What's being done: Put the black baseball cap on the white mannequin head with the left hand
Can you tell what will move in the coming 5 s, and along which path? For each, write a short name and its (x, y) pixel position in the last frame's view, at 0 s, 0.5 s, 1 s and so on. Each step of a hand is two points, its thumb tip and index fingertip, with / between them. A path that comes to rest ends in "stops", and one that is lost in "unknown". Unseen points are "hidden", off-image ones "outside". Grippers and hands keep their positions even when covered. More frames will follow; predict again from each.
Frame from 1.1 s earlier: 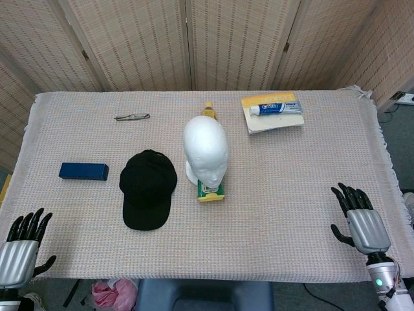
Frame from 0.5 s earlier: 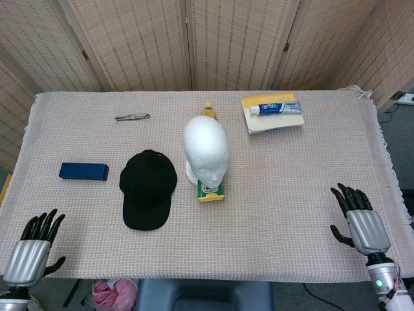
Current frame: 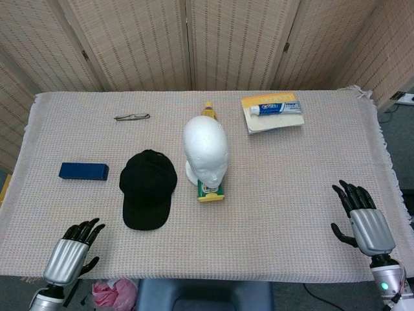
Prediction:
black baseball cap: (148, 189) (148, 189) (148, 189) (148, 189) (148, 189) (147, 187) (146, 185) (135, 176) (117, 164) (95, 150) (90, 132)
left robot hand: (98, 257)/(104, 225) (117, 253)/(122, 228) (132, 245)/(135, 223) (141, 239)/(144, 220) (143, 233)/(145, 216) (143, 228)/(144, 213) (142, 224)/(142, 209) (125, 213)/(124, 202) (103, 201)/(101, 192) (82, 190)/(79, 181) (78, 177)/(75, 167)
right robot hand: (332, 224)/(332, 185) (341, 224)/(344, 184) (348, 223)/(354, 182) (353, 221)/(361, 180) (356, 220)/(364, 179) (358, 220)/(367, 179) (359, 221)/(369, 179) (360, 223)/(371, 181) (358, 223)/(368, 181) stops

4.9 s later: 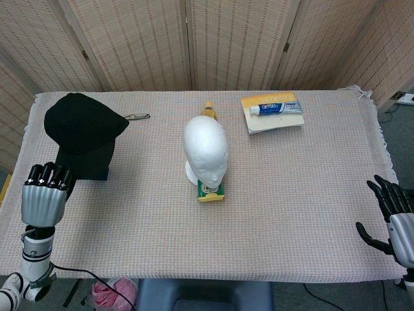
black baseball cap: (83, 134) (119, 123) (155, 118) (155, 97) (172, 91) (190, 105) (201, 129) (204, 145) (204, 151) stops
left robot hand: (74, 179)/(70, 170) (91, 168)/(94, 156) (124, 152)/(129, 141) (120, 124)/(122, 108) (138, 116)/(142, 100) (164, 129)/(169, 114) (179, 156)/(183, 142) (188, 174)/(193, 160) (186, 178)/(191, 163) (167, 181)/(173, 159) (133, 185)/(135, 154)

